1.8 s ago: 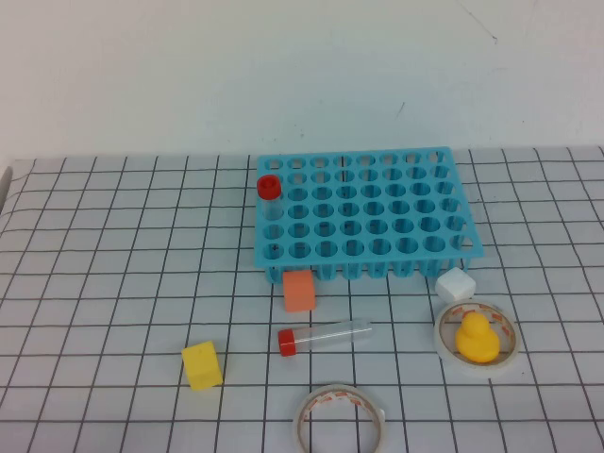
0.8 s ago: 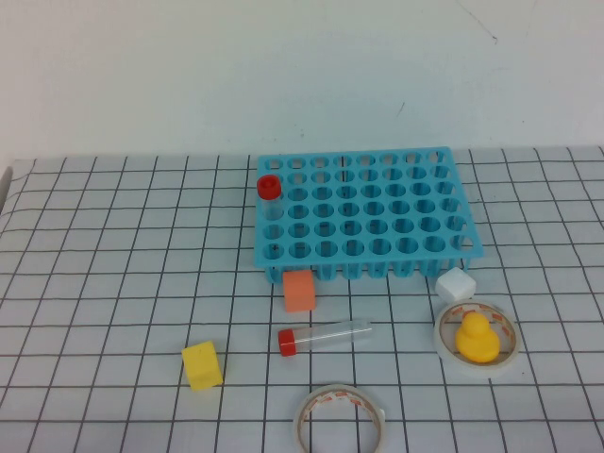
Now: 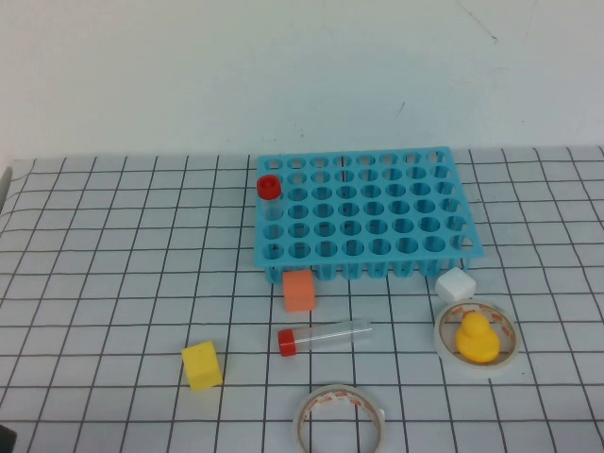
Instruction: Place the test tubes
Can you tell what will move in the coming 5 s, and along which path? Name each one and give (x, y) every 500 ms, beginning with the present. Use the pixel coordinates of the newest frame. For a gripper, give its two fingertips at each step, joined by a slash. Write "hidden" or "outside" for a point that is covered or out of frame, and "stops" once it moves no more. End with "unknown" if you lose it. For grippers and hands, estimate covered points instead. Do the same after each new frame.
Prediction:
left gripper: (15, 434)/(3, 426) (58, 428)/(43, 411) (133, 367)/(123, 355) (234, 348)/(225, 343) (302, 359)/(289, 356) (332, 337)/(321, 331) (347, 339)/(338, 318) (353, 360)/(344, 326) (350, 352)/(343, 324) (348, 343)/(342, 323) (358, 352)/(359, 332)

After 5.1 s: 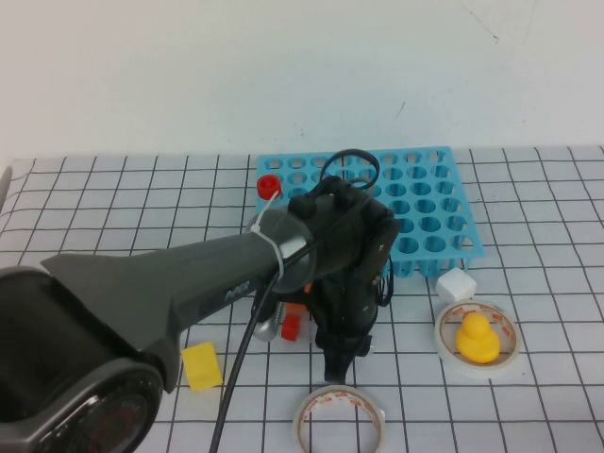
clear test tube with red cap: (327, 336) (337, 323) (357, 330) (355, 309) (317, 281) (284, 295) (288, 262) (293, 241) (293, 241) (319, 204) (360, 165)
orange cube: (300, 293) (305, 291) (306, 282) stops
white tape roll: (339, 426) (339, 423) (339, 423) (329, 441) stops
left gripper: (361, 355)/(363, 334) (349, 350)/(369, 330) (354, 367)/(383, 366) (343, 340)/(323, 321) (309, 319)/(290, 296) (302, 318)/(268, 300) (310, 277)/(273, 265) (317, 255)/(277, 245) (317, 253)/(278, 243) (309, 254)/(263, 233) (216, 324)/(200, 311)
right gripper: outside outside outside outside outside (557, 355)/(567, 327) (399, 275)/(424, 224) (273, 223)/(307, 159) (247, 207)/(266, 170) (273, 170)/(294, 144) (313, 128)/(339, 103)

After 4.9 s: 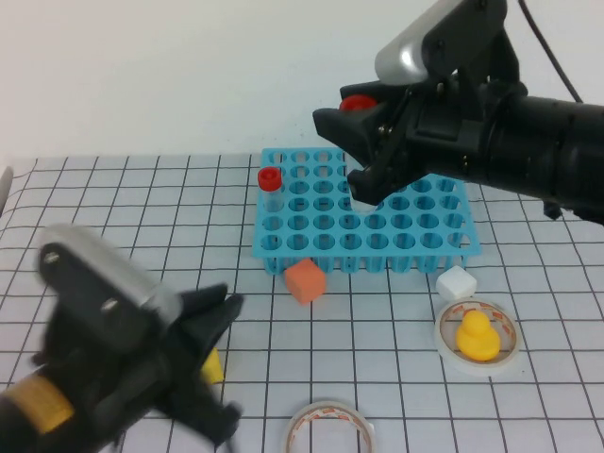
clear test tube with red cap: (361, 155) (353, 204) (352, 204) (355, 204) (357, 181) (331, 176) (291, 170) (297, 176) (296, 186) (300, 180) (301, 179)
left gripper: (241, 298)/(225, 286) (119, 425)/(104, 410) (107, 437)/(89, 418) (103, 442)/(83, 421) stops
right gripper: (314, 118)/(341, 93) (308, 167)/(332, 143) (306, 167)/(331, 143) (307, 168)/(332, 143) (326, 156)/(335, 125) (309, 166)/(299, 134) (268, 166)/(244, 139) (283, 167)/(304, 151) (282, 177)/(304, 161) (286, 168)/(309, 153) (287, 165)/(312, 151)

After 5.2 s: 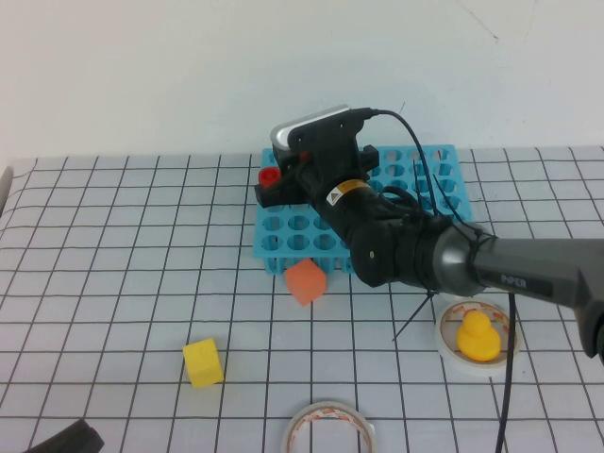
clear test tube with red cap: (301, 180) (300, 190) stops
right gripper: (288, 166)/(312, 152) (287, 173)/(313, 160) (278, 166)/(322, 162) (309, 139)/(352, 131) (501, 220)/(521, 199) outside outside outside outside outside outside

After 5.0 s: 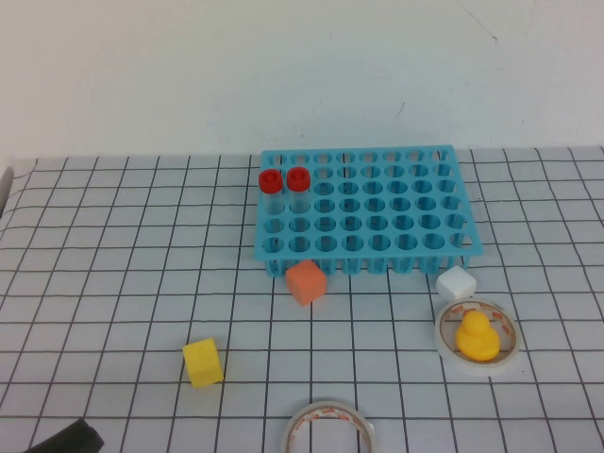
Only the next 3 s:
left gripper: (103, 442)/(83, 420) (63, 414)/(46, 403) outside outside outside outside outside

